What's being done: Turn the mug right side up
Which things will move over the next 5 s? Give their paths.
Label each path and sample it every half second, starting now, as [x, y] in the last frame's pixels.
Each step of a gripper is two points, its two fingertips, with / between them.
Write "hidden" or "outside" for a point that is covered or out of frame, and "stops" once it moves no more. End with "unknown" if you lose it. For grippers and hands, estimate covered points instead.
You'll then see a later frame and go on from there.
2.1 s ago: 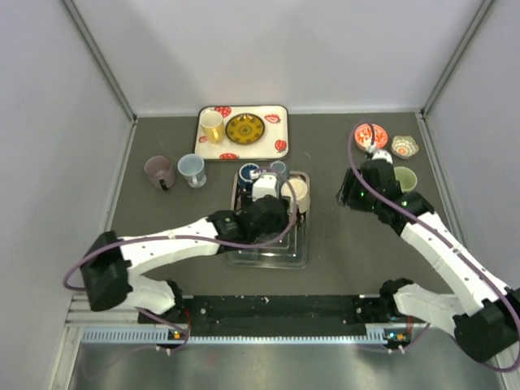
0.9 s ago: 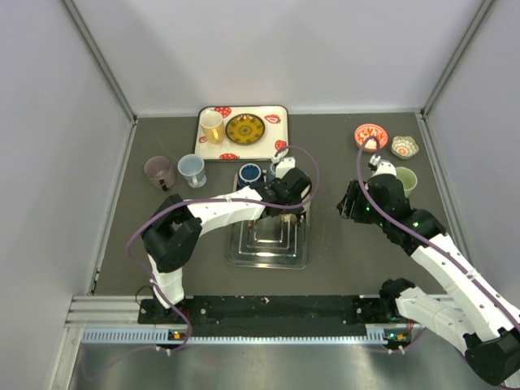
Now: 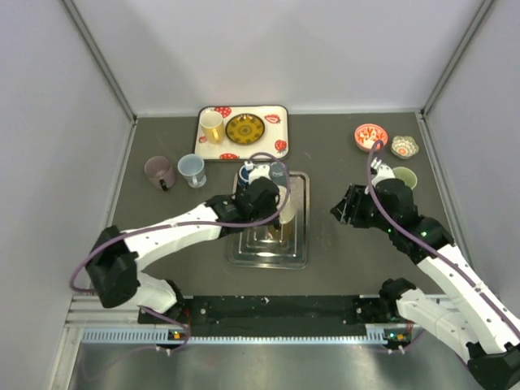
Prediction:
cream mug: [281, 204] [293, 197] [304, 191] [304, 185] [299, 176] [298, 179] [331, 162] [354, 177] [366, 178] [368, 177] [370, 176]
robot's left gripper: [274, 214]/[277, 214] [283, 210]/[286, 211] [293, 207]/[294, 207] [294, 205]/[295, 205] [293, 199]/[294, 199] [289, 205]/[293, 206] [257, 201]/[265, 201] [226, 211]/[238, 209] [220, 216]/[234, 214] [220, 219]/[241, 218] [233, 219]/[249, 219]
robot's right gripper: [332, 211]/[346, 212] [308, 229]/[314, 228] [302, 221]/[304, 221] [299, 212]/[300, 212] [298, 200]/[297, 200] [299, 203]/[299, 203] [328, 184]/[329, 185] [353, 195]/[356, 196] [362, 194]/[364, 194] [363, 190]/[371, 192] [329, 179]/[345, 181]

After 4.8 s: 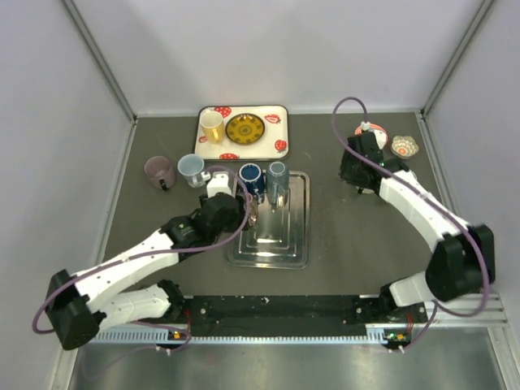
small brown striped mug: [248, 208] hidden hidden hidden [263, 203] [270, 196] [278, 194] [281, 194] [280, 192] [299, 180] [333, 167]
robot's left gripper: [225, 215]/[246, 215] [241, 217]/[255, 218] [242, 215]/[249, 214] [245, 214]/[247, 214] [259, 218]/[261, 218] [273, 212]/[274, 212] [284, 209]/[285, 209] [285, 210]/[286, 210] [283, 209]/[284, 209] [260, 205]/[265, 205] [231, 209]/[240, 207]
robot's right gripper: [343, 177]/[359, 181] [328, 199]/[344, 200] [330, 203]/[346, 204] [330, 203]/[346, 204] [310, 217]/[321, 217] [293, 227]/[296, 225] [287, 220]/[289, 219] [286, 215]/[286, 215] [286, 214]/[286, 214] [299, 204]/[299, 204] [335, 184]/[335, 184]

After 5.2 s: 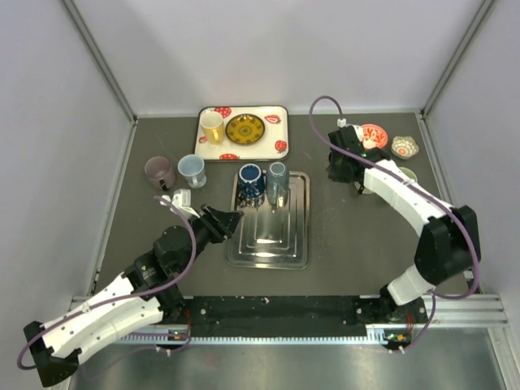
gray-blue mug: [278, 180] [278, 180] [278, 180] [278, 180] [278, 180] [278, 180] [278, 180] [277, 183] [276, 187] [281, 182] [289, 183]
robot's left gripper: [231, 214]/[241, 212] [232, 217]/[244, 215] [234, 218]/[247, 216] [232, 212]/[249, 211] [232, 193]/[257, 193] [265, 190]/[282, 194] [269, 184]/[278, 186] [273, 186]/[274, 187] [270, 195]/[272, 195] [272, 194]/[273, 194] [282, 197]/[283, 197]
robot's right gripper: [336, 177]/[336, 177] [342, 182]/[342, 182] [341, 182]/[343, 182] [332, 171]/[348, 173] [315, 204]/[330, 201] [317, 206]/[332, 203] [316, 207]/[331, 205] [316, 207]/[331, 205] [317, 208]/[332, 206] [310, 225]/[324, 223] [293, 223]/[299, 221]

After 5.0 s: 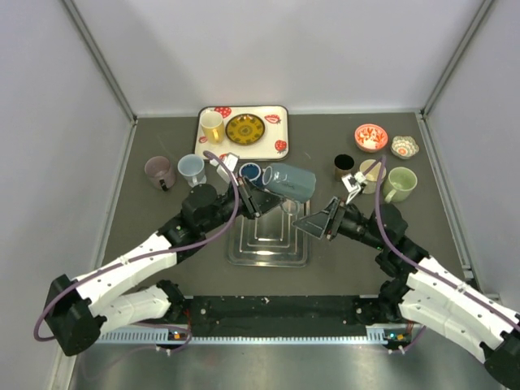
gray-blue mug: [289, 183] [291, 182] [287, 175] [282, 178] [320, 166] [339, 199] [346, 200] [346, 200] hidden hidden hidden
robot's left gripper: [282, 197]/[283, 197] [284, 198]/[285, 198] [282, 194]/[283, 193] [274, 198]/[277, 198] [246, 194]/[257, 193] [228, 206]/[243, 204] [227, 210]/[242, 208] [220, 208]/[243, 206] [230, 185]/[250, 190] [234, 183]/[248, 188] [243, 189]/[244, 190]
robot's right gripper: [292, 221]/[298, 220] [288, 209]/[291, 208] [287, 199]/[287, 199] [286, 202]/[286, 202] [324, 189]/[326, 189] [342, 218]/[344, 218] [349, 216]/[351, 216] [337, 210]/[357, 209] [320, 207]/[339, 203] [317, 210]/[335, 206] [316, 211]/[334, 207]

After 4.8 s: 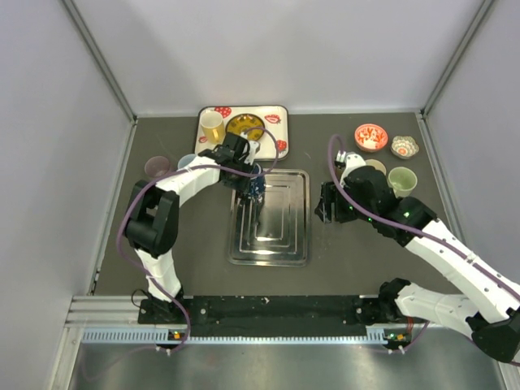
dark blue mug: [251, 179] [254, 180] [264, 182] [267, 191] [272, 190] [278, 189] [281, 191] [281, 190] [279, 188] [276, 187] [274, 191]
robot's left gripper: [240, 188]/[245, 190] [242, 191]/[244, 192] [254, 196]/[256, 197] [264, 209]/[265, 209] [271, 208]/[272, 208] [276, 209]/[277, 209] [279, 213]/[279, 213] [280, 213]/[280, 213] [278, 210]/[278, 211] [277, 210]/[277, 210] [272, 213]/[273, 213]
robot's right gripper: [316, 211]/[334, 206] [315, 213]/[332, 209] [312, 217]/[328, 213] [302, 233]/[312, 229] [293, 233]/[298, 230] [285, 222]/[289, 217] [282, 218]/[286, 214] [281, 216]/[283, 214] stops

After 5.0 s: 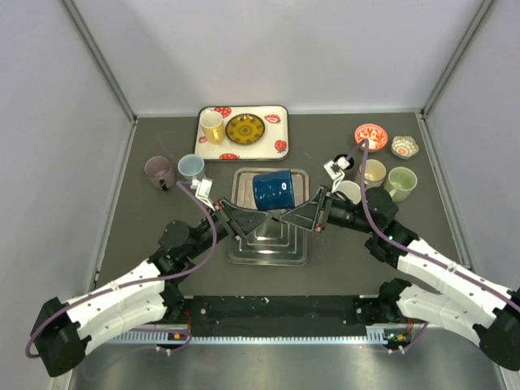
dark blue mug: [274, 191] [276, 191] [276, 191] [275, 192] [271, 190] [287, 182] [326, 178] [361, 187] [379, 211] [386, 215] [382, 180]
robot's left gripper: [270, 212]/[271, 212] [267, 211]/[269, 213] [261, 209]/[264, 211] [253, 207]/[257, 209] [241, 204]/[247, 206] [226, 203]/[233, 203] [230, 205]/[237, 205] [233, 209]/[240, 210] [238, 213]/[246, 213] stops
robot's right gripper: [281, 216]/[281, 215] [282, 216]/[283, 215] [284, 216]/[285, 215] [283, 215]/[285, 215] [284, 210]/[286, 209] [293, 204]/[295, 203] [322, 191]/[325, 190] [367, 207]/[371, 207] [378, 227]/[382, 228] [385, 229]/[388, 231] [383, 194]/[387, 195]

